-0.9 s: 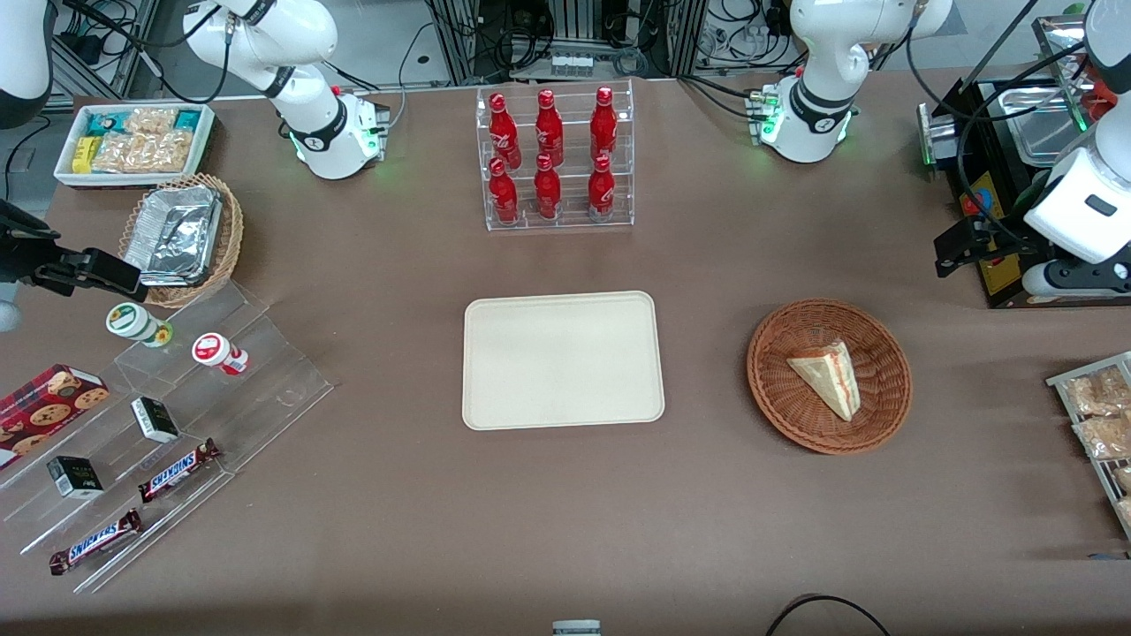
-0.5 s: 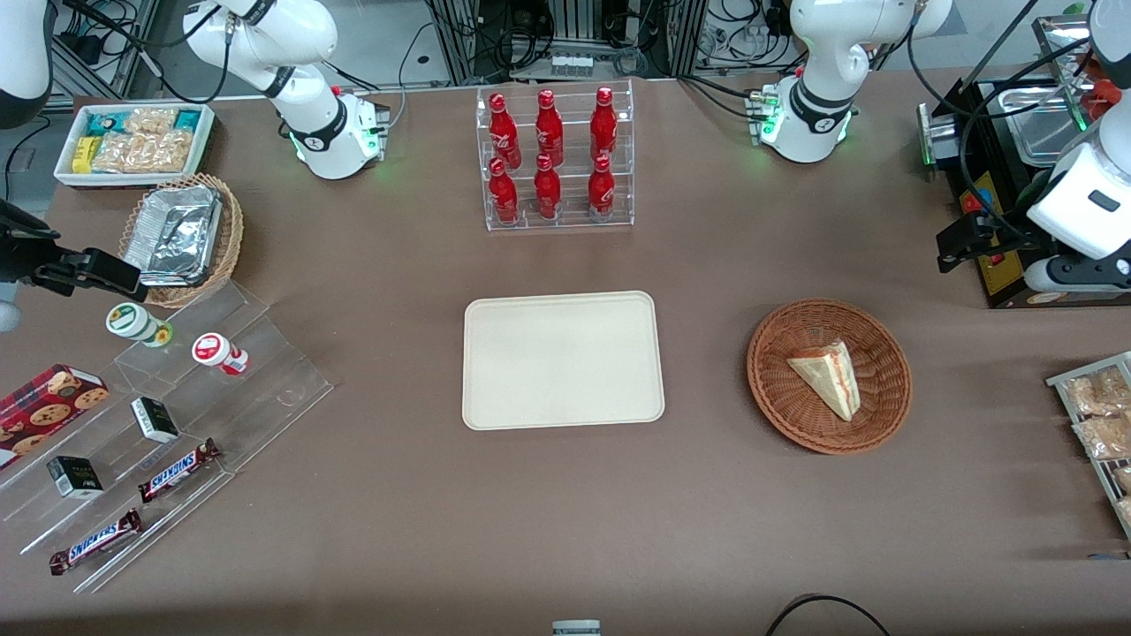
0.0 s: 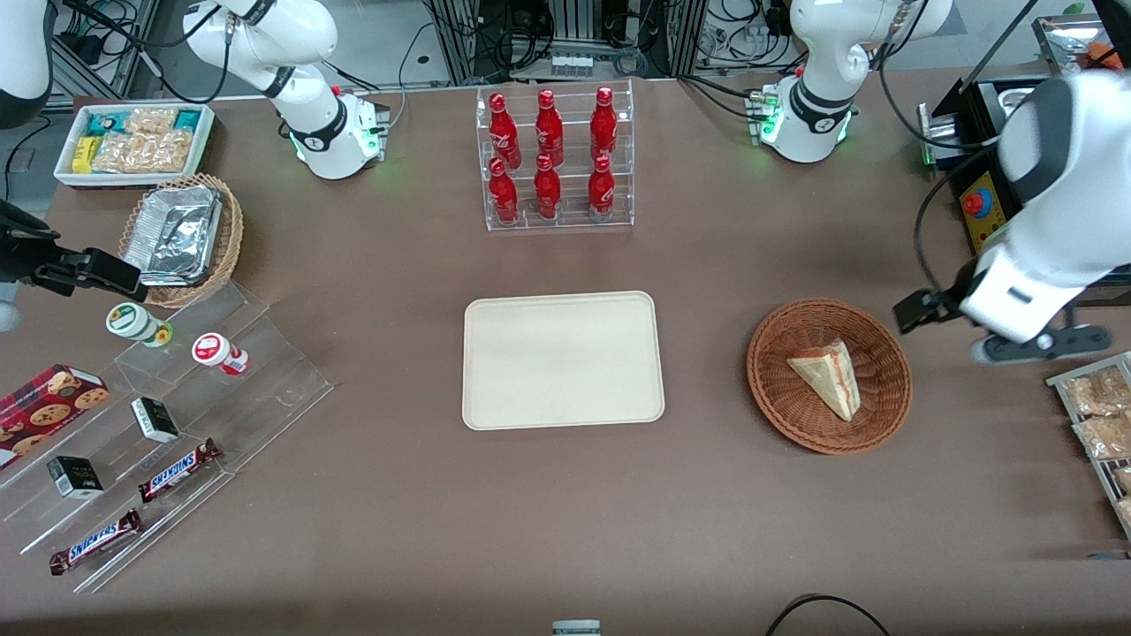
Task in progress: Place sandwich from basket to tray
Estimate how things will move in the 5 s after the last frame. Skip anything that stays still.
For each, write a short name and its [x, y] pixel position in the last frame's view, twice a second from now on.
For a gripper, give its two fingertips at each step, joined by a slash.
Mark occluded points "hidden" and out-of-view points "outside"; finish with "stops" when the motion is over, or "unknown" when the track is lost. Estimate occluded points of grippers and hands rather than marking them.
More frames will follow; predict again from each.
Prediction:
triangular sandwich: [829, 378] [829, 378] [829, 378] [836, 378] [840, 373] [747, 372] [619, 372] [563, 369] [556, 364] stops
gripper: [904, 327]/[969, 319] [844, 369]/[889, 345] [817, 370]/[857, 348] [810, 374]/[841, 357] [839, 362]/[853, 355] [749, 349]/[760, 346] [598, 339]/[608, 339] [557, 346]/[566, 347] [551, 345]/[560, 345] [541, 349]/[566, 348] [543, 347]/[597, 335]

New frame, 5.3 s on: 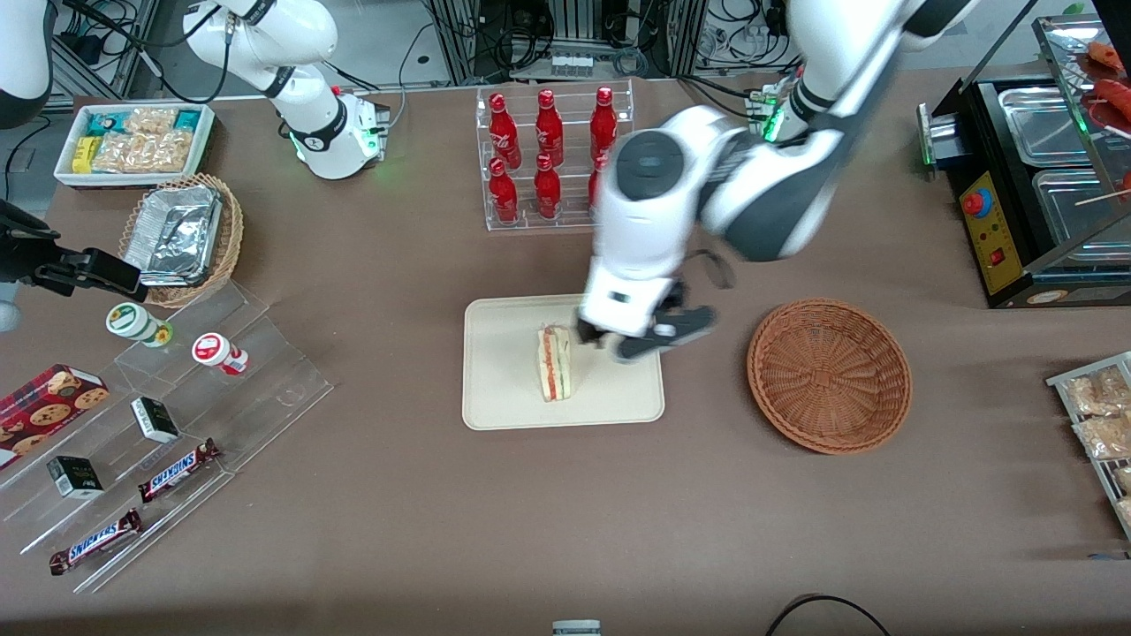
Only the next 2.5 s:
gripper: [601, 344]/[657, 322] [757, 321]/[822, 300] [893, 286]/[963, 279] [907, 258]/[979, 254] [948, 238]/[1022, 239] [951, 250]/[1026, 251]

